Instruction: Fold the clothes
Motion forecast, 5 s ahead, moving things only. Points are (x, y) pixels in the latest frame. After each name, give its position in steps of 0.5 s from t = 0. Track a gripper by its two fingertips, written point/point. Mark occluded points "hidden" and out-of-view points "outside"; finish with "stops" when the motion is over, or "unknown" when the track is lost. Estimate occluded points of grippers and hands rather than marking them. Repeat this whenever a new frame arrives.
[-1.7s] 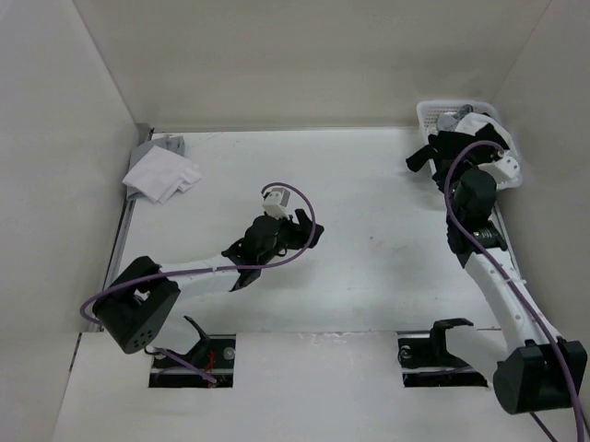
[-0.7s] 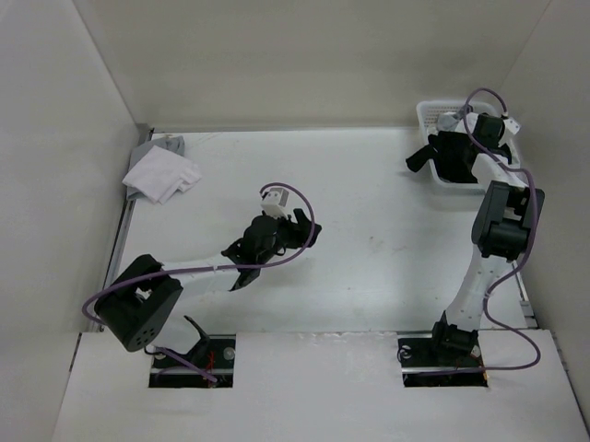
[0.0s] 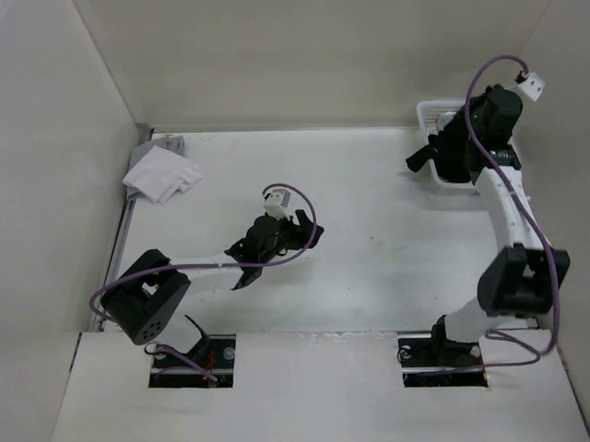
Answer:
black tank top: (456, 143) (405, 188) (355, 233) (321, 248) (322, 206) (332, 180) (309, 249) (309, 248) (298, 218) (295, 207) (291, 196)
robot's left gripper: (303, 227)/(322, 228) (255, 198)/(271, 191) (263, 232)/(278, 226) (297, 260)/(312, 260) (314, 191)/(316, 191) (250, 142)/(254, 140) (249, 191)/(257, 185) (260, 259)/(276, 257) (262, 229)/(265, 228) (262, 175)/(272, 172) (233, 218)/(235, 218)
robot's right gripper: (471, 98)/(471, 98) (433, 54)/(433, 54) (310, 235)/(310, 235) (317, 186)/(317, 186) (335, 125)/(335, 125) (327, 181)/(327, 181) (284, 282)/(293, 277) (346, 236)/(349, 236) (348, 235)/(357, 237) (348, 243)/(348, 243) (339, 241)/(339, 241)

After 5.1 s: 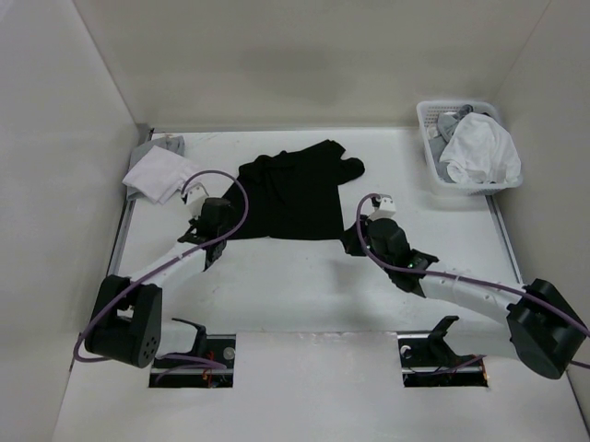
black tank top: (291, 196) (291, 196) (291, 196) (290, 196) (289, 197) (289, 197) (292, 198) (329, 197) (307, 202) (306, 175) (300, 188)
robot's left gripper: (219, 226)/(222, 225) (208, 241)/(217, 234) (217, 235)/(224, 231) (217, 233)/(219, 232) (220, 231)/(222, 230) (226, 229)/(228, 227) (233, 224)/(235, 223) (197, 146)/(199, 145) (141, 95)/(143, 93) (198, 81)/(200, 79) (154, 19)/(156, 16)
robot's right gripper: (339, 235)/(339, 235) (338, 243)/(338, 243) (336, 244)/(336, 244) (337, 243)/(347, 244) (336, 233)/(344, 235) (341, 233)/(348, 235) (347, 232)/(347, 232) (433, 170)/(433, 170) (466, 108)/(466, 108) (403, 54)/(403, 54) (441, 6)/(441, 6)

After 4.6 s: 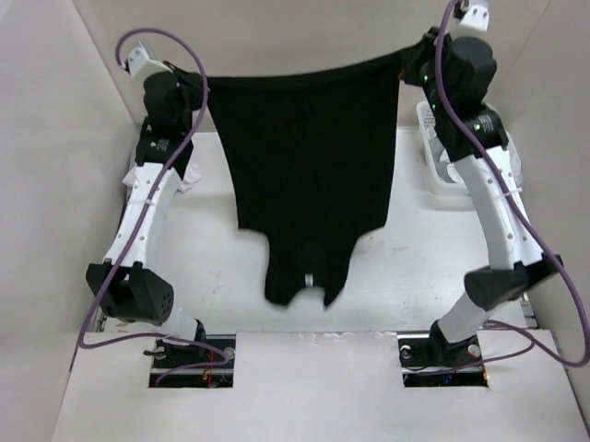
black tank top: (306, 170) (299, 191) (292, 212) (285, 229) (285, 206) (286, 183) (287, 177) (287, 177) (287, 177) (286, 177) (284, 194)
robot's left gripper: (195, 75)/(197, 73) (156, 23)/(158, 20) (200, 195)/(202, 194) (204, 248)/(205, 247) (207, 180)/(209, 179) (212, 130)/(217, 124) (224, 191)/(233, 183) (215, 212)/(220, 203) (215, 209)/(217, 206) (214, 210)/(215, 208) (202, 182)/(203, 180)
robot's right gripper: (404, 48)/(404, 48) (439, 15)/(439, 15) (376, 213)/(376, 213) (358, 299)/(358, 299) (368, 188)/(368, 188) (353, 125)/(358, 128) (354, 183)/(354, 183) (355, 208)/(362, 212) (351, 211)/(359, 216) (351, 211)/(351, 211) (355, 198)/(355, 198)

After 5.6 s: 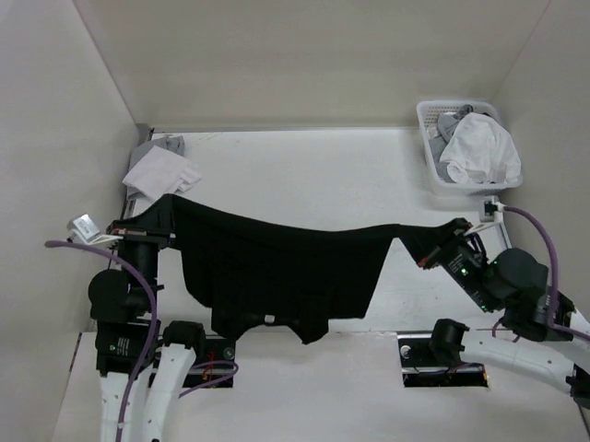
black tank top: (279, 270) (296, 251) (298, 205) (297, 216) (297, 229) (294, 230) (292, 232) (289, 233) (288, 233) (299, 237) (306, 240)
robot's left gripper: (168, 194)/(169, 193) (218, 206)/(220, 205) (223, 168)/(224, 166) (216, 201)/(217, 199) (216, 235)/(217, 233) (240, 224)/(245, 220) (275, 245)/(280, 242) (258, 238)/(264, 235) (285, 246)/(290, 243) (307, 259)/(312, 258) (288, 244)/(293, 242)
robot's right gripper: (394, 224)/(394, 224) (369, 205)/(369, 205) (370, 166)/(370, 166) (372, 208)/(372, 208) (375, 241)/(375, 241) (367, 232)/(375, 237) (364, 231)/(372, 237) (349, 239)/(356, 244) (354, 242)/(354, 242) (368, 235)/(368, 235) (341, 213)/(341, 213)

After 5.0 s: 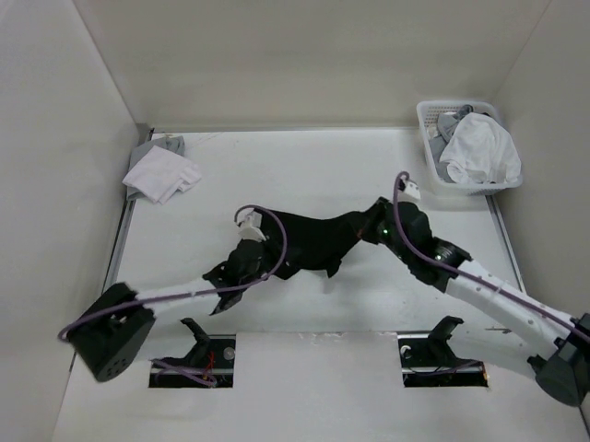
black tank top: (307, 240) (287, 239) (280, 237) (281, 237) (281, 238) (281, 237) stops
robot's left gripper: (295, 251)/(300, 249) (240, 237)/(244, 233) (232, 241)/(237, 237) (251, 236)/(258, 231) (235, 240)/(244, 235) (242, 236)/(244, 235) (236, 249)/(240, 246) (235, 245)/(240, 241) (254, 231)/(260, 228) (233, 248)/(244, 241) (232, 245)/(241, 239)
robot's right gripper: (350, 218)/(350, 218) (271, 210)/(271, 210) (247, 223)/(258, 221) (276, 206)/(280, 206) (264, 200)/(275, 199) (270, 204)/(271, 204) (268, 197)/(268, 197) (274, 204)/(286, 204) (312, 209)/(322, 211) (312, 215)/(317, 216) (313, 215)/(315, 216)

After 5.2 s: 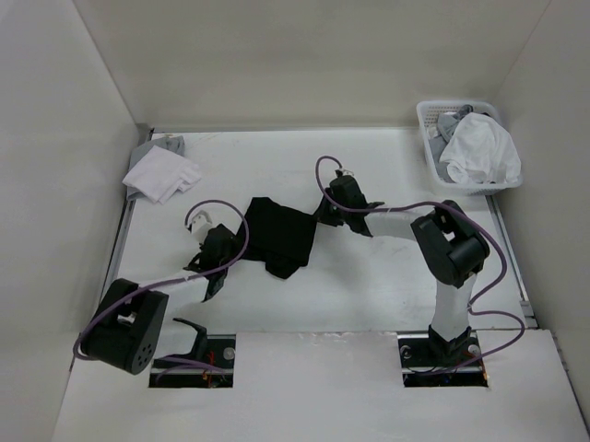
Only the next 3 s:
robot's left gripper: (235, 244)/(241, 239) (234, 244)/(235, 242) (229, 256)/(236, 249) (238, 240)/(246, 236) (229, 228)/(246, 221) (207, 230)/(221, 219) (204, 232)/(218, 221)
robot's right gripper: (314, 217)/(315, 217) (318, 217)/(318, 217) (318, 215)/(324, 217) (338, 212)/(338, 212) (352, 218)/(370, 222) stops

